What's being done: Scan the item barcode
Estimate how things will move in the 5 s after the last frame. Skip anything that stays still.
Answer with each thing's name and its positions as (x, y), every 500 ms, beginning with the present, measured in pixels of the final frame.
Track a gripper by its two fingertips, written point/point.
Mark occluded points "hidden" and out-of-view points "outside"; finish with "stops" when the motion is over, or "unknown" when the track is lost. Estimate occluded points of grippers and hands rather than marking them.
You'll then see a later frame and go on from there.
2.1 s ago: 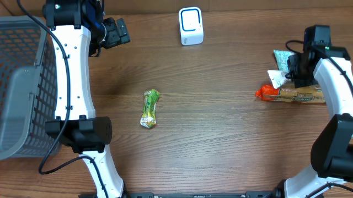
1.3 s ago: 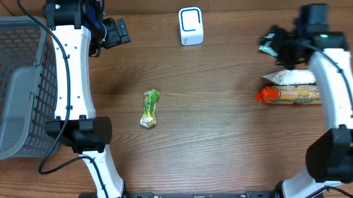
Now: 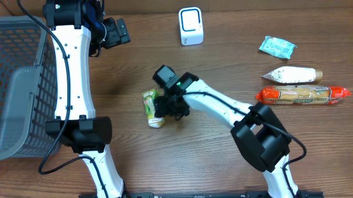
green snack packet: (153, 108) (159, 103) (159, 103) (158, 104) (156, 106) (158, 110) (176, 94) (190, 79) (201, 53) (216, 23) (208, 26)
right gripper: (156, 102)/(158, 115) (167, 97)/(170, 107) (165, 99)/(170, 108) (159, 102)/(167, 111) (160, 102)/(167, 110) (163, 105)/(168, 109) (181, 90)/(185, 93) (196, 76)/(199, 78) (208, 51)/(210, 54) (227, 19)/(228, 23) (218, 24)/(220, 28)

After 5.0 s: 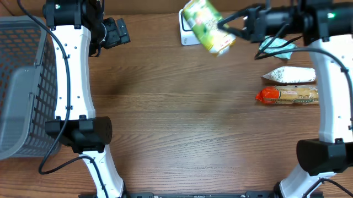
green snack packet: (208, 26) (201, 75) (197, 105) (198, 105) (200, 106) (202, 75) (205, 36) (206, 6) (204, 6) (202, 7) (196, 8)
right gripper: (218, 24)/(220, 28) (204, 73)/(208, 79) (196, 103)/(202, 111) (196, 103)/(203, 112) (197, 104)/(204, 113) (199, 75)/(206, 81) (201, 38)/(207, 42) (203, 8)/(208, 10) (201, 8)/(207, 9) (198, 8)/(204, 8) (191, 9)/(198, 8)

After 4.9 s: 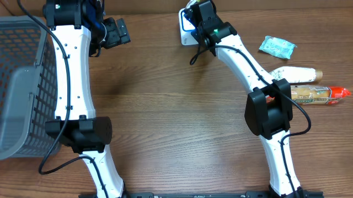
green snack packet: (196, 8) (196, 8) (195, 10) (187, 13) (181, 22) (224, 57) (267, 93) (292, 114) stops
right gripper: (191, 9)/(198, 8) (191, 9)/(197, 8) (191, 12)/(198, 9) (183, 15)/(190, 12) (179, 20)/(186, 17) (228, 29)/(233, 31) (277, 38)/(281, 46) (297, 33)/(301, 44) (275, 18)/(279, 22) (271, 35)/(280, 37) (271, 65)/(295, 61)

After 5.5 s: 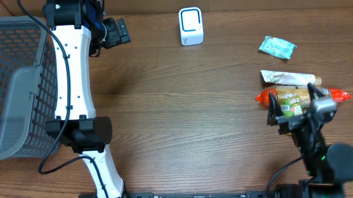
left gripper: (122, 20)/(129, 41) (122, 20)/(129, 41) (122, 20)/(129, 41) (125, 21)/(130, 43) (127, 23)/(132, 45) (115, 49)/(135, 66) (101, 83)/(138, 93) (109, 111)/(143, 119) stops
right gripper: (271, 92)/(309, 84) (260, 109)/(293, 102) (257, 114)/(288, 108) stops

